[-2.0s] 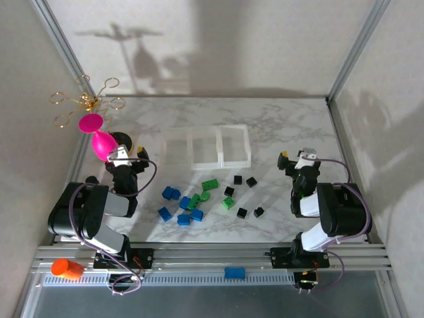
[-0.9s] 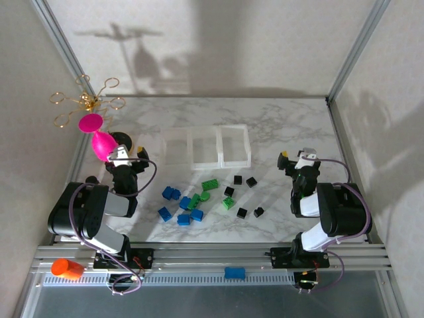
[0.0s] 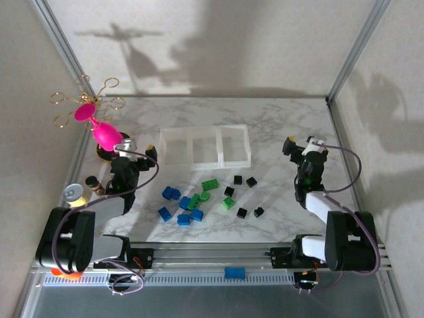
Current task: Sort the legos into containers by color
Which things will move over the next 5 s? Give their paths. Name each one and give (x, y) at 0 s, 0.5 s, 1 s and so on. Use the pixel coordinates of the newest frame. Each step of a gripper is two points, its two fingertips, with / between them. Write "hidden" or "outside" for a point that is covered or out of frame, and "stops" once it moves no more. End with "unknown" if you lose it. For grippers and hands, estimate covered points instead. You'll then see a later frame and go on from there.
robot's left gripper: (126, 148)/(149, 146) (134, 148)/(157, 147) (150, 152)/(171, 151) (165, 167)/(184, 166) (172, 179)/(191, 178) (161, 179)/(181, 176) (159, 181)/(179, 176) (153, 179)/(174, 173) (148, 180)/(170, 173) stops
robot's right gripper: (293, 138)/(315, 145) (300, 136)/(319, 148) (275, 148)/(295, 158) (237, 172)/(258, 176) (218, 197)/(237, 196) (222, 204)/(236, 201) (225, 203)/(231, 201) (214, 188)/(221, 186) (183, 159)/(189, 157) (175, 147)/(181, 145) (184, 139)/(191, 138)

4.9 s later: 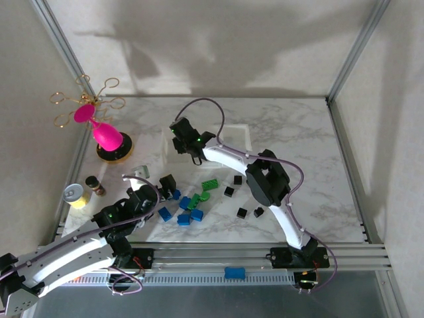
pink plastic goblet: (100, 129) (100, 129) (105, 142) (110, 154) (82, 175) (59, 186) (54, 187) stops
white three-compartment tray: (207, 146) (218, 142) stops
green long lego brick: (210, 185) (210, 185) (210, 185) (210, 185) hidden hidden hidden hidden hidden hidden (177, 131)
robot's left gripper: (146, 182)/(168, 175) (148, 181)/(170, 174) (158, 178)/(181, 173) (183, 179)/(206, 182) (197, 178)/(218, 187) (198, 178)/(215, 187) (201, 180)/(213, 186) (203, 180)/(210, 184) (202, 172)/(208, 175) (191, 160)/(198, 162) (172, 131)/(179, 130)
robot's right gripper: (180, 142)/(187, 140) (190, 136)/(199, 134) (190, 129)/(205, 126) (220, 163)/(242, 162) (234, 174)/(256, 176) (236, 176)/(258, 179) (236, 177)/(258, 179) (235, 177)/(256, 179) (232, 176)/(253, 178) (224, 173)/(244, 175) (215, 168)/(234, 170)

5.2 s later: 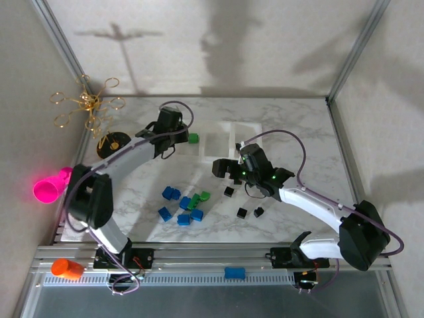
robot's left gripper: (177, 132)/(184, 130) (185, 135)/(191, 134) (183, 133)/(192, 132) (192, 163)/(204, 165) (199, 190)/(211, 195) (204, 192)/(213, 196) (205, 191)/(212, 194) (200, 163)/(208, 164) (185, 134)/(193, 134) (184, 133)/(194, 133) (179, 154)/(191, 155)
robot's right gripper: (215, 166)/(235, 169) (216, 166)/(236, 168) (217, 166)/(237, 168) (227, 180)/(247, 181) (231, 185)/(251, 186) (234, 187)/(254, 188) (234, 186)/(254, 188) (232, 181)/(252, 183) (226, 176)/(246, 178) (225, 175)/(245, 177) (223, 183)/(243, 184)

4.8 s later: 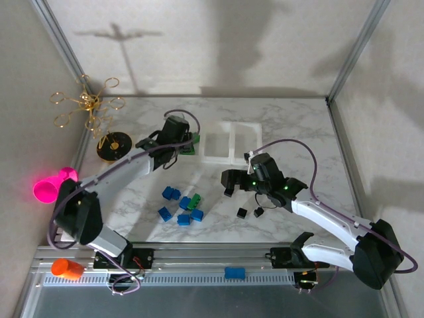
green long lego brick: (194, 202) (194, 202) (194, 202) (195, 202) (196, 194) (193, 156) (190, 149) (187, 141) stops
robot's left gripper: (177, 138)/(188, 138) (180, 180)/(192, 182) (191, 194)/(202, 198) (196, 197)/(204, 200) (199, 192)/(205, 194) (187, 138)/(193, 138) (186, 131)/(194, 131) (181, 132)/(191, 131) (167, 157)/(179, 155) (160, 167)/(173, 163) (160, 168)/(173, 164)
robot's right gripper: (223, 177)/(243, 178) (224, 191)/(243, 191) (225, 191)/(243, 192) (225, 190)/(244, 191) (225, 190)/(244, 191) (222, 182)/(241, 183) (219, 177)/(239, 178) (209, 186)/(229, 181) (199, 218)/(215, 205) (193, 224)/(205, 212) (196, 220)/(201, 215)

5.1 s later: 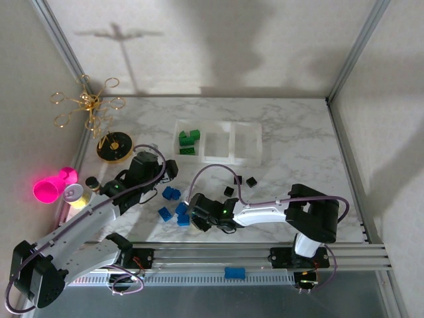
blue lego brick: hidden (203, 176) hidden hidden (219, 139) (219, 139) (219, 139) (219, 139) (219, 139) hidden hidden
robot's left gripper: (160, 168)/(173, 164) (159, 158)/(175, 153) (157, 154)/(180, 149) (157, 153)/(180, 147) (150, 163)/(172, 156) (141, 175)/(162, 166) (138, 177)/(159, 167) (138, 178)/(159, 168) (139, 177)/(159, 167) (144, 164)/(165, 154) (150, 158)/(171, 148)
robot's right gripper: (196, 220)/(200, 215) (201, 176)/(208, 173) (211, 145)/(218, 143) (211, 140)/(223, 138) (195, 167)/(210, 162) (178, 214)/(196, 204) (176, 224)/(195, 213) (185, 221)/(196, 215) (186, 214)/(194, 209) (210, 162)/(219, 160) (208, 139)/(218, 138)

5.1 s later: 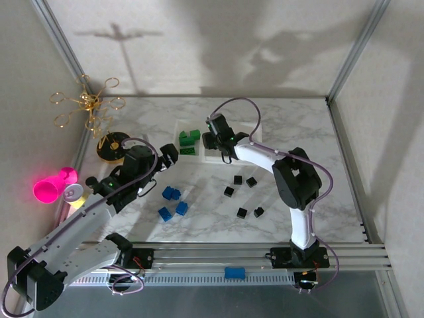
blue lego brick: (182, 209) (182, 209) hidden hidden hidden hidden hidden hidden hidden (212, 146) hidden
robot's left gripper: (151, 157)/(171, 148) (149, 157)/(170, 147) (142, 164)/(162, 154) (134, 172)/(155, 161) (133, 174)/(154, 163) (132, 174)/(153, 162) (132, 174)/(153, 162) (139, 169)/(160, 158) (150, 162)/(171, 153) stops
robot's right gripper: (208, 138)/(219, 136) (206, 138)/(221, 135) (188, 178)/(204, 172) (175, 211)/(193, 202) (177, 213)/(193, 204) (177, 208)/(187, 203) (178, 204)/(188, 199) (203, 163)/(212, 161) (211, 136)/(220, 135) (210, 133)/(223, 131) (202, 142)/(217, 139)

